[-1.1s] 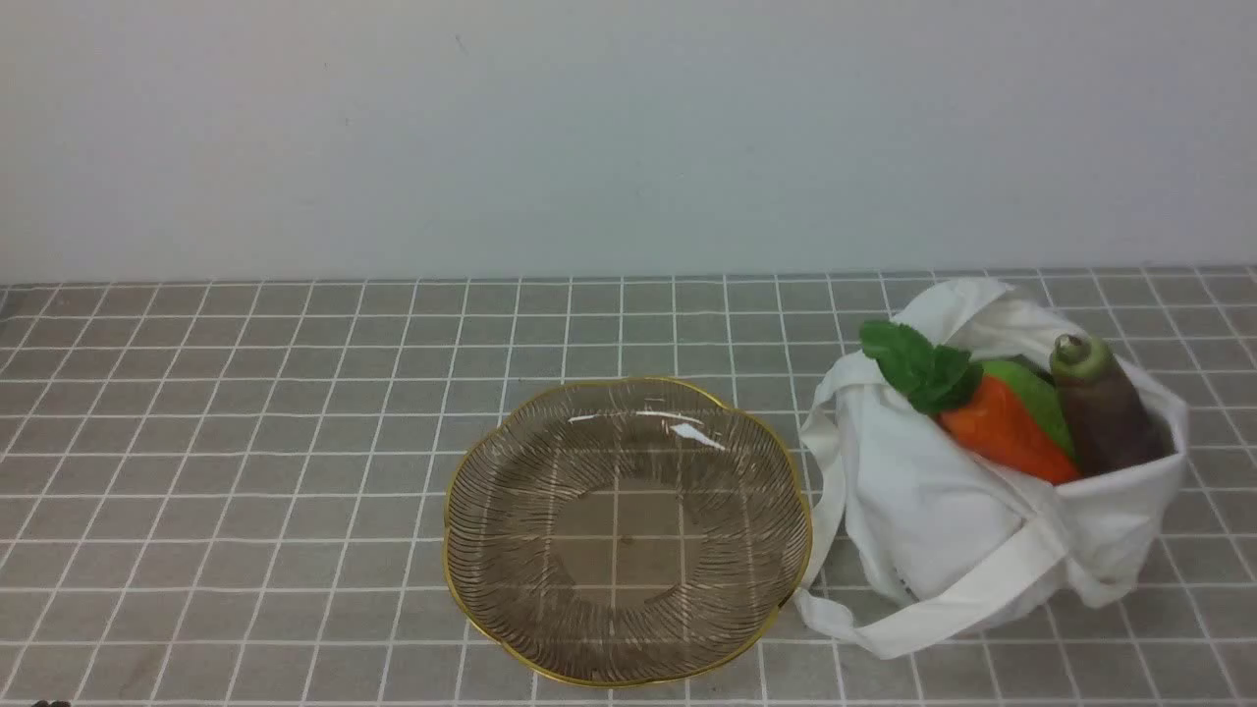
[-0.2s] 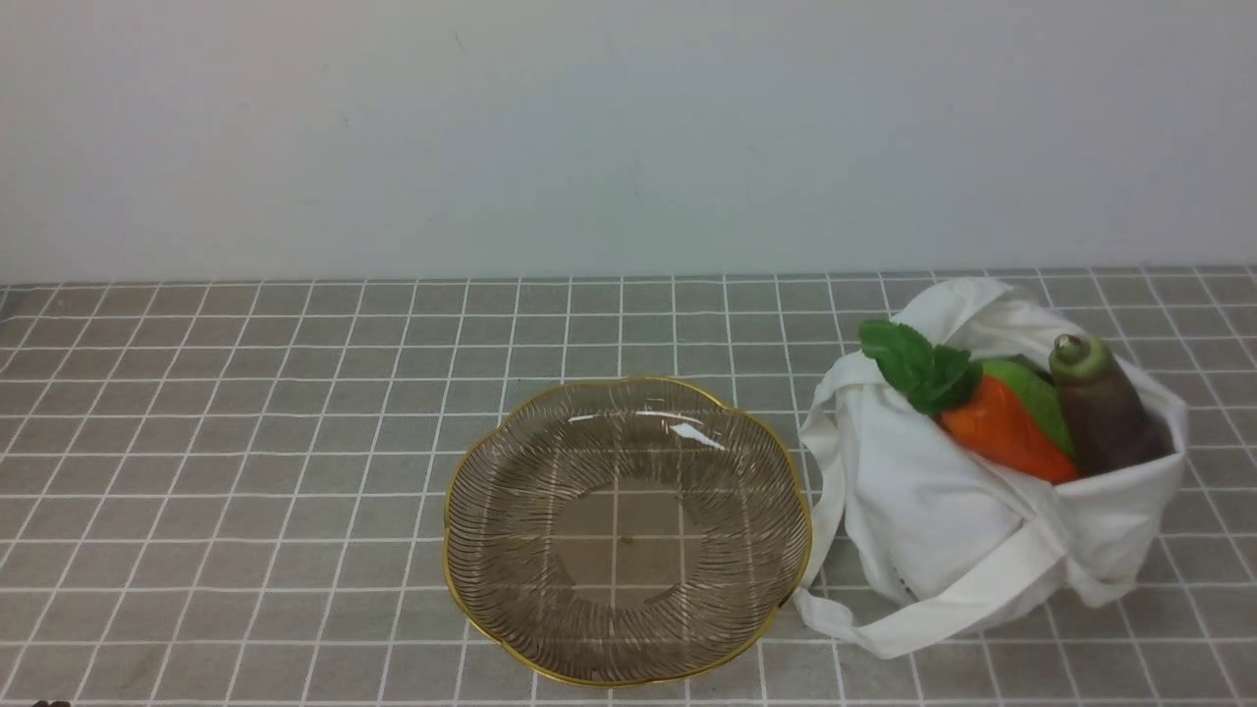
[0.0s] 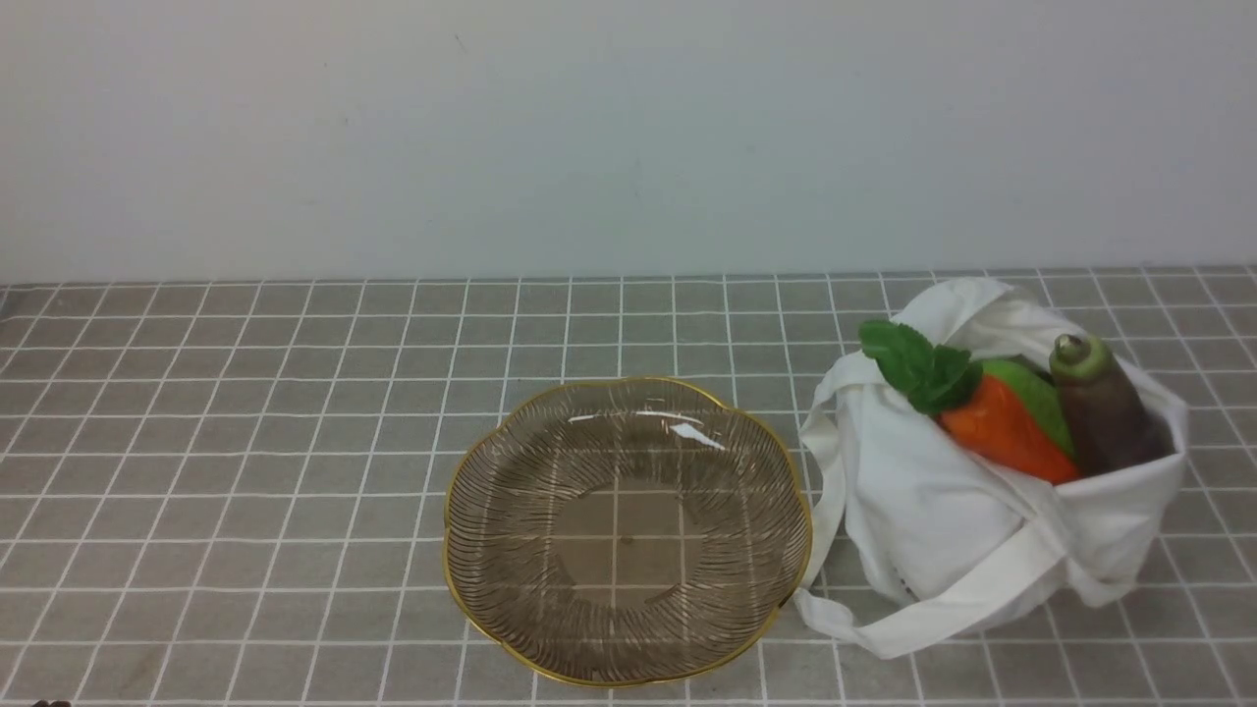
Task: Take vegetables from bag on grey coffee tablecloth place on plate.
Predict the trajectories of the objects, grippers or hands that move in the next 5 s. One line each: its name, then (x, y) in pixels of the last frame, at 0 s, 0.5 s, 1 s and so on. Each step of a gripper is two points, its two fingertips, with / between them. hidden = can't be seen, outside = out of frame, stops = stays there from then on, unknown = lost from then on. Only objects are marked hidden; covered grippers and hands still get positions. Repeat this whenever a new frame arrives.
purple eggplant: (1106, 414) (1106, 414) (1106, 414) (1106, 414) (1106, 414) (1106, 414) (1141, 364) (1001, 220) (697, 418) (601, 528) (577, 503)
robot's right gripper: outside outside outside outside (1071, 326)/(1116, 302) (998, 370)/(1081, 317) (1090, 316)/(1131, 292) (1126, 18)/(1176, 5) (617, 353)/(649, 330) (564, 455)/(601, 432) (554, 312)/(625, 259)

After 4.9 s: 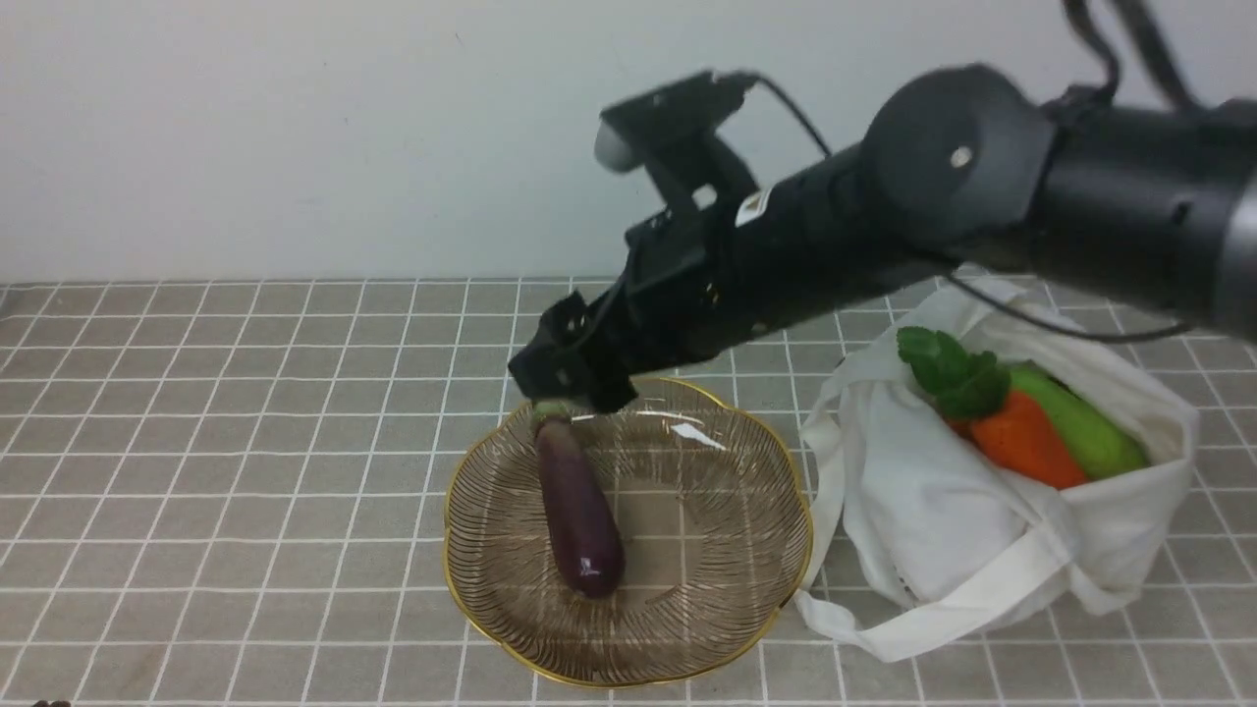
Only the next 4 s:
robot's right gripper: (531, 361)/(606, 308) outside outside outside outside outside outside stops

